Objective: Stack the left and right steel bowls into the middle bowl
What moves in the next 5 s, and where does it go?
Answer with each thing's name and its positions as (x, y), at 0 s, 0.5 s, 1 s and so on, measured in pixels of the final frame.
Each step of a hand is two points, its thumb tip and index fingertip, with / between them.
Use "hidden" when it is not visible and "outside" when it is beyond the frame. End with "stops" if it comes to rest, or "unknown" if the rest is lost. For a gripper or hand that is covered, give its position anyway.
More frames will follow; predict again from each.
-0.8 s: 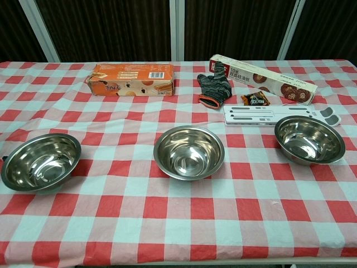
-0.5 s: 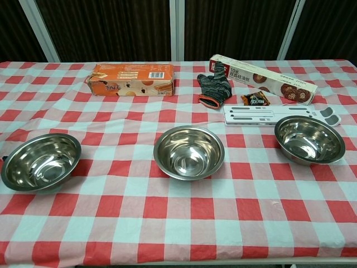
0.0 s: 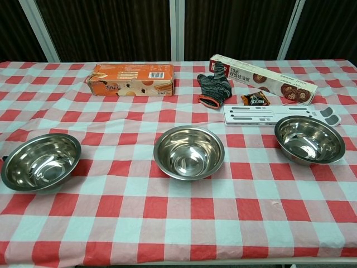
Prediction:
steel bowl: (310, 140) (310, 140) (310, 140) (310, 140) (310, 136) (288, 117) (260, 97) (216, 124) (183, 148) (190, 156) (190, 156)
right robot hand: outside outside (320, 170)/(299, 138) (310, 167)/(300, 152) (302, 158)/(299, 149) (288, 134)/(284, 124) (264, 113)/(258, 101) (229, 133)/(224, 123) (211, 150)/(196, 128) (266, 132)/(226, 63) (328, 65)/(343, 17)

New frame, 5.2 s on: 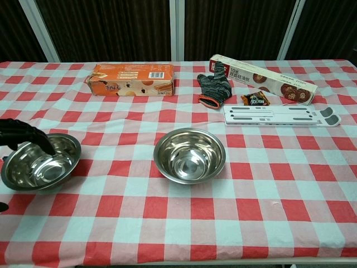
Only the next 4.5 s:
steel bowl: (41, 163) (41, 163) (41, 163) (45, 157) (66, 140) (133, 121) (167, 135) (193, 155) stops
left robot hand: (8, 207)/(54, 154) (17, 203)/(52, 163) (28, 200)/(52, 174) (43, 188)/(43, 177) (60, 171)/(52, 165) (121, 154)/(115, 147) (149, 165)/(152, 154) (155, 168)/(184, 143) (96, 144)/(130, 105) (33, 119)/(60, 73)

